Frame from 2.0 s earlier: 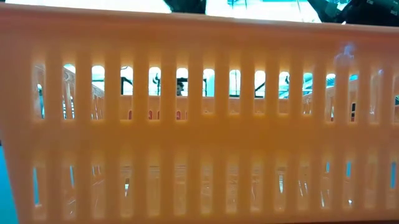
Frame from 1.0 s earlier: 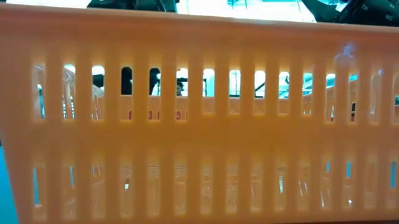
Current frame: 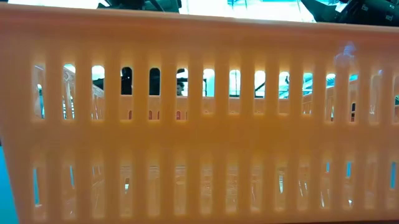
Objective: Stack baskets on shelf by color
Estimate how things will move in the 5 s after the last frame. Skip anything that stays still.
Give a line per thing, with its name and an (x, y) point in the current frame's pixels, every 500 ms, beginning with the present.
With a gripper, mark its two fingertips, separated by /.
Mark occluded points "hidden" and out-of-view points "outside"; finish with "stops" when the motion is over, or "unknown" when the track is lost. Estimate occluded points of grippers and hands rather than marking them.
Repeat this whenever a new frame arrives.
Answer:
black plastic basket: hidden hidden hidden (163, 65) hidden (152, 78) (148, 87) (148, 88) (148, 88) hidden hidden
left gripper: (143, 128)/(159, 124) (153, 126)/(156, 124) (149, 114)/(152, 113) (144, 76)/(147, 74) (132, 40)/(135, 39) (138, 70)/(142, 68) (136, 79)/(139, 78) (136, 80)/(139, 79) (137, 82)/(144, 82) (140, 86)/(155, 87) (138, 87)/(155, 89)
right gripper: (300, 0)/(316, 0) (300, 0)/(316, 0) (300, 0)/(315, 0) (299, 2)/(311, 0) (297, 6)/(305, 0) (295, 12)/(302, 0) (294, 16)/(299, 1) stops

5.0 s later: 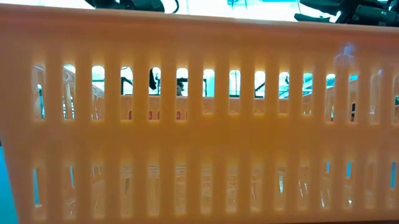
red plastic basket: (178, 129) (178, 129) (178, 129) (178, 129) (178, 129) (175, 112) (196, 73) (199, 78) (197, 95) (196, 111) (195, 114)
left gripper: (138, 87)/(155, 89) (132, 91)/(156, 85) (122, 92)/(149, 87) (112, 91)/(141, 90) (101, 90)/(132, 93) (130, 107)/(133, 106) (179, 65)/(182, 63) (185, 66)/(192, 65) (180, 78)/(191, 77) (176, 91)/(190, 90) (181, 55)/(196, 53)

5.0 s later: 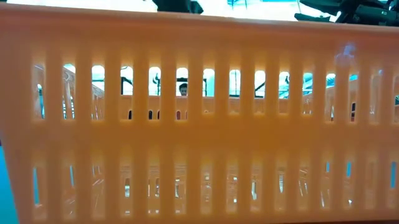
orange plastic basket: (203, 118) (203, 118) (203, 118) (218, 103) (239, 74) (244, 49) (239, 69) (239, 85) (238, 101) (238, 114) (238, 114)
left gripper: (181, 55)/(196, 53) outside (81, 72)/(112, 68) (99, 100)/(110, 95) (166, 49)/(170, 45) (225, 41)/(228, 38) (229, 63)/(232, 61) (229, 70)/(232, 68) (229, 76)/(233, 74) (228, 71)/(232, 69) (233, 40)/(237, 36)
right gripper: (294, 16)/(299, 1) (294, 17)/(299, 1) (300, 9)/(315, 0) (317, 38)/(324, 36) (323, 32)/(328, 33) (324, 20)/(329, 22) (326, 15)/(331, 17) (327, 10)/(333, 11) (329, 4)/(335, 6) (322, 4)/(328, 5) (289, 18)/(292, 18)

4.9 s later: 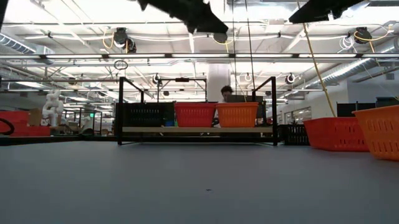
black plastic basket: (303, 134) (303, 134) (303, 134) (303, 134) (303, 134) (303, 134) (303, 134) (303, 134) (303, 134) (303, 135) (296, 123)
red plastic basket: (346, 134) (346, 134) (346, 134) (351, 134) (354, 134) stops
left gripper: (224, 32)/(228, 29) (267, 72)/(271, 67) (302, 127)/(312, 116) (317, 119)/(323, 107) (323, 107)/(326, 96) (291, 82)/(294, 74) (259, 56)/(262, 52) (225, 37)/(229, 34) (190, 22)/(194, 19) (176, 19)/(180, 15) (179, 19)/(182, 14)
right gripper: (289, 19)/(293, 22) (286, 11)/(288, 4) (286, 11)/(288, 4) (287, 9)/(289, 4) (290, 9)/(292, 4) (299, 19)/(298, 7) (308, 29)/(304, 10) (320, 59)/(321, 44) (333, 103)/(347, 101) (334, 121)/(344, 121) (324, 117)/(328, 117)

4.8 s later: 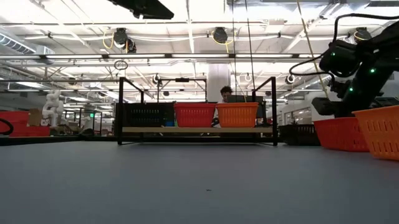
black plastic basket: (304, 135) (286, 105) (268, 75) (249, 52) (231, 59) (221, 53) (185, 61) (159, 79) (153, 96) (148, 107) (146, 113)
left gripper: (170, 19)/(174, 15) (193, 21)/(195, 14) (215, 23)/(217, 12) (230, 31)/(232, 18) (213, 58)/(220, 49) (203, 62)/(206, 59) (177, 64)/(181, 61) (155, 74)/(159, 72) (150, 89)/(154, 87) (145, 94)/(149, 92) (150, 81)/(154, 79)
right gripper: (334, 128)/(338, 128) (310, 100)/(314, 100) (287, 71)/(290, 73) (264, 48)/(266, 50) (245, 44)/(247, 47) (241, 33)/(244, 36) (245, 30)/(248, 33) (250, 32)/(253, 35) (250, 32)/(253, 35) (249, 30)/(252, 32) (249, 28)/(251, 32)

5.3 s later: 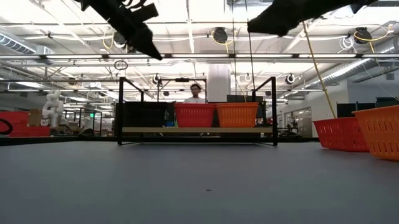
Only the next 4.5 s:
red plastic basket: (354, 134) (354, 134) (354, 134) (354, 134) (354, 134) (354, 134) (354, 134) (355, 129) (357, 123) (317, 66)
left gripper: (158, 60)/(162, 58) (187, 27)/(191, 24) (224, 18)/(227, 13) (272, 43)/(274, 38) (311, 69)/(313, 62) (319, 96)/(322, 86) (326, 123)/(332, 110) (332, 127)/(336, 117) (336, 125)/(339, 121) (299, 55)/(302, 51)
right gripper: (247, 24)/(249, 30) (267, 38)/(267, 46) (291, 53)/(293, 61) (324, 70)/(327, 75) (349, 77)/(354, 80) (342, 50)/(346, 47) (336, 23)/(338, 13) (353, 20)/(357, 13) (376, 22)/(382, 22) (390, 14)/(394, 18)

